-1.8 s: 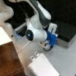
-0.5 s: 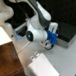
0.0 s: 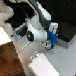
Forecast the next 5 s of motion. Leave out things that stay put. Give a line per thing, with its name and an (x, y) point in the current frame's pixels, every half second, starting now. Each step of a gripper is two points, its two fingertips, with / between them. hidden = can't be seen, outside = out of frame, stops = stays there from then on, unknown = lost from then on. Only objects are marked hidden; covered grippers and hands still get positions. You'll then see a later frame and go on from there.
black jewelry box lid: (63, 29) (63, 29) (63, 29) (63, 27) (64, 25) (65, 23) (65, 21) (66, 19) (67, 18) (68, 17) (69, 16)
gripper: (55, 38)/(57, 31) (56, 35)/(56, 34) (56, 35)/(57, 34) (58, 32)/(58, 31) (59, 26)/(59, 25) (59, 21)/(60, 21) (61, 18)/(61, 17) (65, 14)/(65, 13) (67, 12)/(68, 11) (68, 10)/(69, 9) (69, 9)/(70, 8)

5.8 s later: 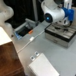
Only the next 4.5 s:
gripper: (71, 15)/(72, 5) (71, 15)/(73, 5) (71, 15)/(73, 5) (74, 15)/(75, 6) (75, 15)/outside (70, 16)/(72, 7) (65, 19)/(68, 9) (58, 26)/(61, 16) (51, 31)/(56, 20) (47, 32)/(55, 24)

